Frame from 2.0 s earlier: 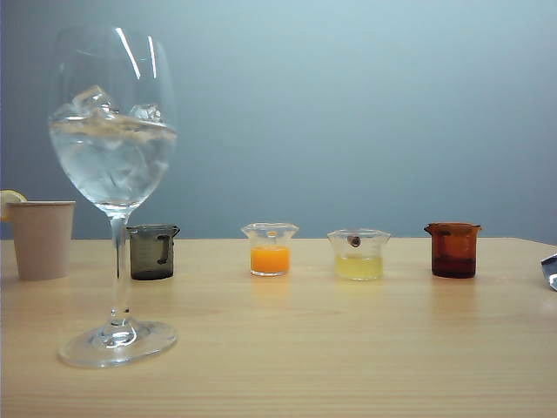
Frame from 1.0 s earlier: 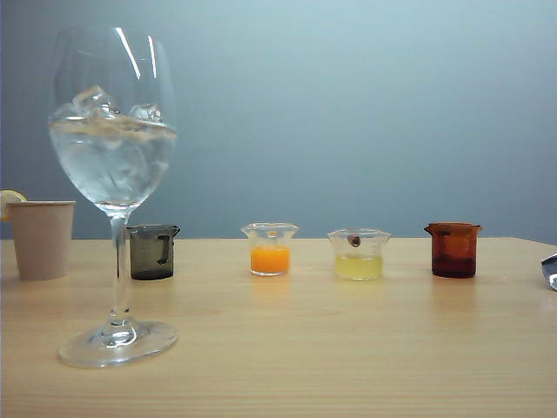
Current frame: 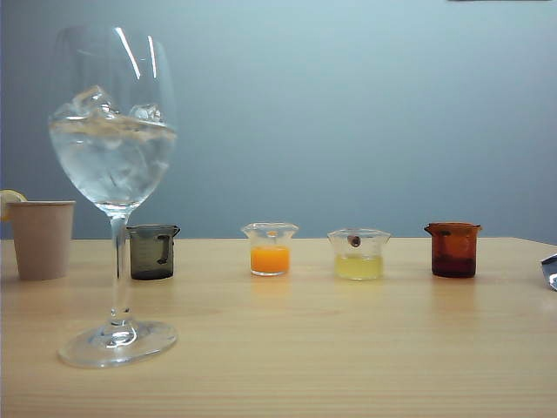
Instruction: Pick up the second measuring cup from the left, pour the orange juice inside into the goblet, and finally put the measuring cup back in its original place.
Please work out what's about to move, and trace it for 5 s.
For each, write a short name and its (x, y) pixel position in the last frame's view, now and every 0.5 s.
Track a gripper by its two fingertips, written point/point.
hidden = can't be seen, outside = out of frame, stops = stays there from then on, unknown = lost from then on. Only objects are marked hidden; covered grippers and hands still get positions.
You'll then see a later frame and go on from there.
robot's right gripper: outside (384, 30)/(385, 30) (327, 109)/(329, 109) (306, 181)/(308, 181) (255, 229)/(295, 231) (241, 243)/(298, 245) (251, 245)/(307, 249) (241, 251)/(297, 256) (244, 263)/(298, 267) (247, 261)/(300, 266) (247, 259)/(299, 265)

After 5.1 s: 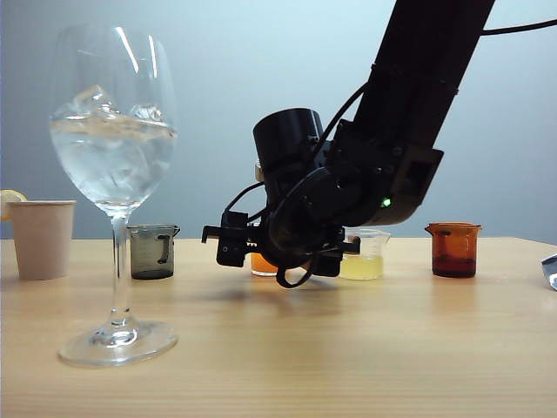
clear measuring cup for orange juice: (270, 249) (270, 249) (270, 249) (270, 249) (270, 249) (270, 249) (264, 248) (258, 227) (268, 146) (291, 65) (277, 22)
robot's right gripper: (245, 256)/(297, 262) (240, 261)/(292, 266) (243, 260)/(294, 266) (240, 252)/(290, 258) (245, 252)/(295, 258) (250, 253)/(289, 257) (252, 253)/(285, 257) (240, 229)/(273, 232) (246, 147)/(280, 149) (265, 67)/(297, 76) (246, 21)/(277, 34)

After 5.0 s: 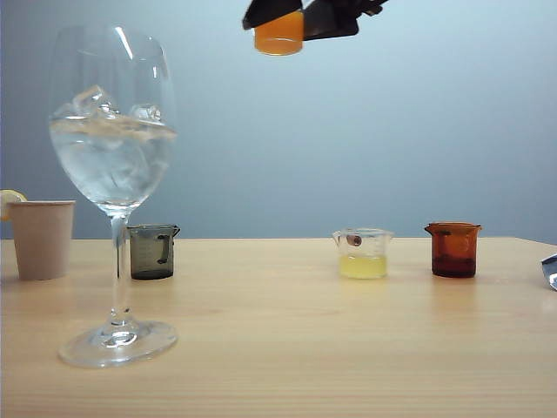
clear measuring cup for orange juice: (278, 23) (223, 7) (187, 4) (175, 4) (171, 9) (167, 19) (165, 29) (161, 31) (156, 31) (151, 31) (149, 31)
robot's right gripper: (247, 21)/(278, 35) outside/(225, 17) (152, 2)/(189, 17) (136, 2)/(171, 11) (137, 22)/(168, 23) (134, 33)/(162, 27) (136, 38)/(161, 28) (131, 40)/(152, 25) (132, 45)/(151, 25) (133, 47)/(147, 22) (132, 47)/(144, 20)

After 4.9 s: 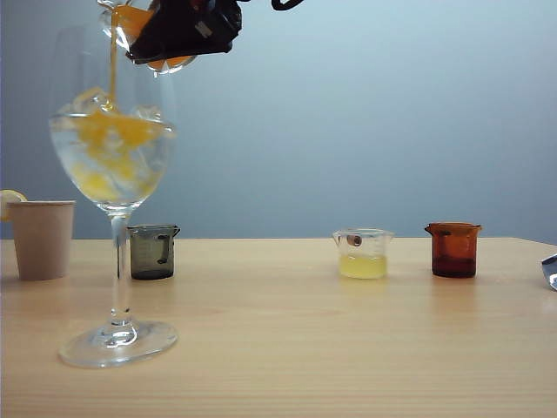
clear measuring cup for orange juice: (150, 31) (147, 28) (147, 26) (149, 27) (149, 24) (149, 23) (148, 22) (142, 16) (136, 9) (132, 6) (133, 5)
robot's right gripper: (133, 47)/(145, 21) (133, 43)/(144, 15) (134, 44)/(143, 14) (140, 47)/(146, 15) (141, 47)/(144, 12) (142, 45)/(143, 8) (143, 46)/(142, 7) (136, 42)/outside (128, 34)/outside (129, 35)/outside (131, 36)/outside

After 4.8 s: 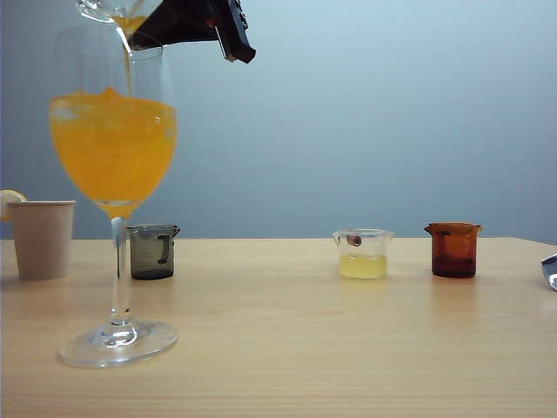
clear measuring cup for orange juice: (132, 5) (133, 4) (133, 4) (132, 3) (135, 3) (170, 2) (218, 43) (239, 114) (243, 175) (241, 216) (235, 226)
robot's right gripper: (130, 35)/outside (131, 36)/outside (132, 37)/outside (130, 34)/outside (125, 32)/outside (155, 3)/outside (209, 26)/(241, 23) (216, 125)/(249, 121) (220, 186)/(254, 182) (218, 221)/(251, 217) (212, 231)/(245, 227)

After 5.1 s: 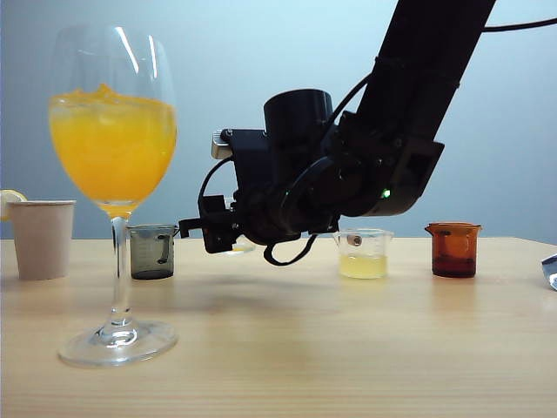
clear measuring cup for orange juice: (233, 226) (250, 239) (248, 250) (236, 253) (231, 254) stops
robot's right gripper: (212, 231)/(245, 227) (226, 242)/(258, 240) (225, 254)/(257, 251) (206, 258)/(260, 253) (203, 256)/(262, 253) (194, 256)/(253, 255) (197, 254)/(257, 253) (210, 242)/(272, 243) (280, 178)/(282, 178) outside outside

